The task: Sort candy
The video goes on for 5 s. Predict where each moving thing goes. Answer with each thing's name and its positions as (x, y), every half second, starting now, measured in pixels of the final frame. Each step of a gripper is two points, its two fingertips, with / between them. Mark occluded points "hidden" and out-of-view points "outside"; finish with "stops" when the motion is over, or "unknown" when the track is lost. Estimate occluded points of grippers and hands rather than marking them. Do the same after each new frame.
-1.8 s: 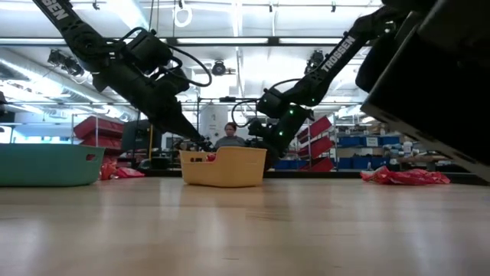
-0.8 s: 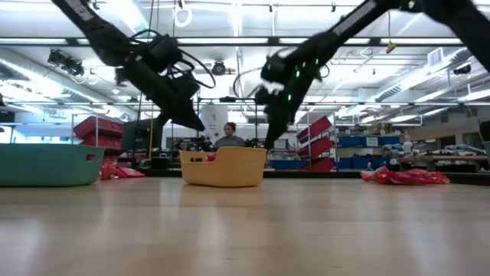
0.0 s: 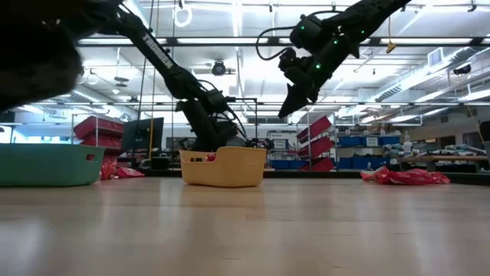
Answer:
red Skittles packet: hidden hidden hidden hidden hidden hidden (265, 168) (274, 151) (262, 126) (236, 137) (230, 153)
robot's left gripper: (226, 169)/(226, 169) (230, 171)/(230, 171) (239, 174)/(239, 174) (240, 169)/(240, 169) (238, 179)/(238, 179) (241, 178)/(241, 178) (247, 175)/(247, 175) (243, 138)/(243, 138) (229, 99)/(229, 99) (202, 83)/(202, 83) (196, 91)/(196, 91)
robot's right gripper: (279, 115)/(279, 115) (280, 113)/(280, 113) (281, 115)/(281, 115) (272, 143)/(275, 143) (264, 173)/(270, 174) (260, 173)/(265, 174) (266, 176)/(267, 176) (283, 158)/(283, 158) (266, 124)/(266, 124) (240, 139)/(240, 139) (236, 150)/(237, 150)

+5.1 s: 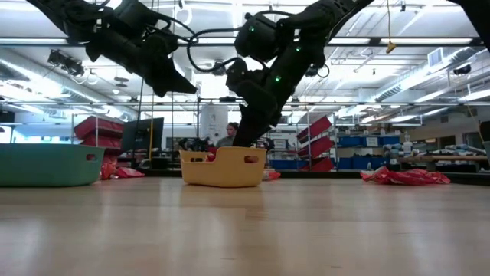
robot's left gripper: (196, 91)/(196, 91) (178, 110)/(178, 110) (139, 131)/(139, 131) (105, 160)/(105, 160) (129, 163)/(129, 163) (117, 158)/(121, 161) (102, 170)/(108, 174) (107, 173)/(114, 177) (117, 179)/(118, 179) (137, 156)/(137, 156) (99, 175)/(101, 176)
robot's right gripper: (235, 148)/(237, 149) (244, 96)/(244, 96) (255, 133)/(255, 133) (254, 130)/(254, 130) (257, 132)/(257, 132) (258, 134)/(258, 134) (258, 134)/(258, 134) (258, 134)/(258, 134) (258, 134)/(258, 134) (261, 136)/(261, 136) (262, 137)/(262, 137)

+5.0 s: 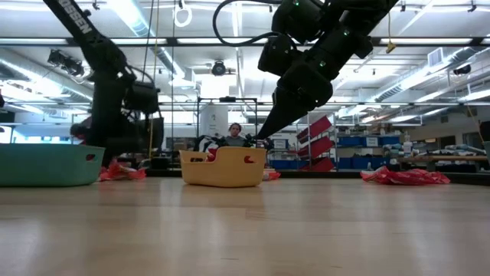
red Skittles packet: (131, 174) (145, 176) (147, 176) (150, 176) (152, 176) (166, 161) (207, 118) (206, 142) (206, 157) stops
robot's left gripper: (99, 175)/(101, 176) (150, 171)/(150, 171) (162, 154)/(165, 156) (149, 178)/(157, 184) (152, 180)/(154, 182) (174, 154)/(174, 155) (206, 110)/(206, 110) (209, 141)/(209, 141) (205, 157)/(204, 158) (212, 134)/(211, 136) (165, 127)/(165, 127)
robot's right gripper: (262, 137)/(262, 137) (260, 135)/(260, 135) (262, 136)/(262, 137) (262, 136)/(262, 136) (262, 136)/(262, 136) (277, 123)/(277, 123) (284, 101)/(284, 101) (289, 117)/(289, 117) (286, 115)/(286, 115) stops

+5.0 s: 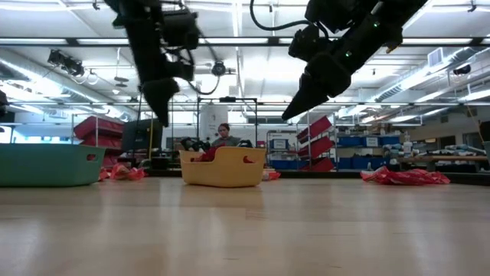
red Skittles packet: (119, 169) (119, 169) (119, 169) (119, 170) (121, 170) (123, 170) (125, 171) (127, 171) (129, 172) stops
robot's left gripper: (165, 127)/(165, 127) (110, 143)/(111, 144) (99, 162)/(100, 169) (99, 166)/(102, 172) (97, 170)/(101, 176) (102, 175)/(106, 179) (115, 174)/(116, 174) (121, 164)/(121, 165) (113, 169)/(115, 176) (119, 166)/(122, 173) (114, 168)/(114, 168)
robot's right gripper: (285, 118)/(285, 118) (278, 112)/(278, 112) (278, 112)/(278, 112) (277, 111)/(277, 111) (276, 109)/(276, 109) stops

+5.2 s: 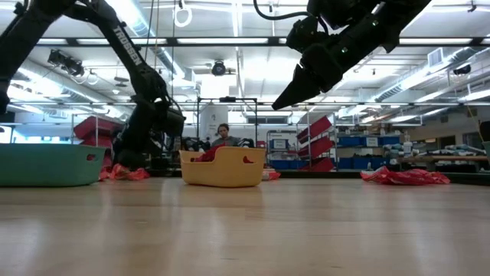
red Skittles packet: (133, 172) (147, 173) (149, 174) (150, 174) (162, 159) (189, 120) (201, 129) (208, 149) (209, 157) (205, 157) (207, 160)
robot's left gripper: (113, 174)/(113, 174) (136, 173)/(136, 173) (151, 164)/(152, 165) (143, 177)/(147, 181) (150, 172)/(150, 172) (186, 123)/(186, 123) (221, 119)/(221, 119) (222, 158)/(221, 159) (224, 147)/(221, 151) (224, 133)/(224, 133) (211, 156)/(211, 156)
robot's right gripper: (275, 107)/(275, 108) (275, 108)/(275, 108) (277, 110)/(277, 110) (277, 110)/(277, 110) (278, 111)/(278, 111) (293, 104)/(293, 104) (300, 117)/(300, 117) (298, 115)/(298, 115) (293, 109)/(294, 110) (279, 103)/(279, 103) (267, 108)/(267, 108)

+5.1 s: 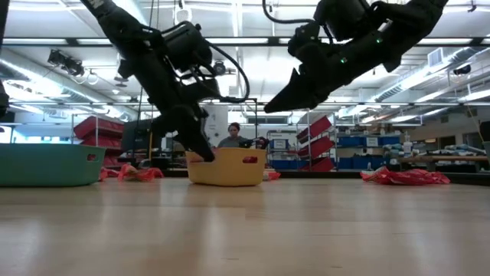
red Skittles packet: (236, 161) (234, 161) (225, 161) (221, 161) stops
robot's left gripper: (213, 160)/(213, 160) (224, 153)/(224, 153) (235, 158)/(235, 158) (221, 140)/(221, 140) (154, 122)/(154, 122) (43, 126)/(43, 126) outside outside outside outside (30, 148)/(30, 148)
robot's right gripper: (265, 112)/(265, 112) (261, 149)/(261, 149) (252, 155)/(252, 155) (252, 148)/(252, 148) (254, 150)/(254, 150) (248, 144)/(248, 144) (245, 122)/(245, 122) (253, 99)/(253, 99) (254, 98)/(254, 98) (254, 98)/(254, 98) (255, 101)/(256, 101)

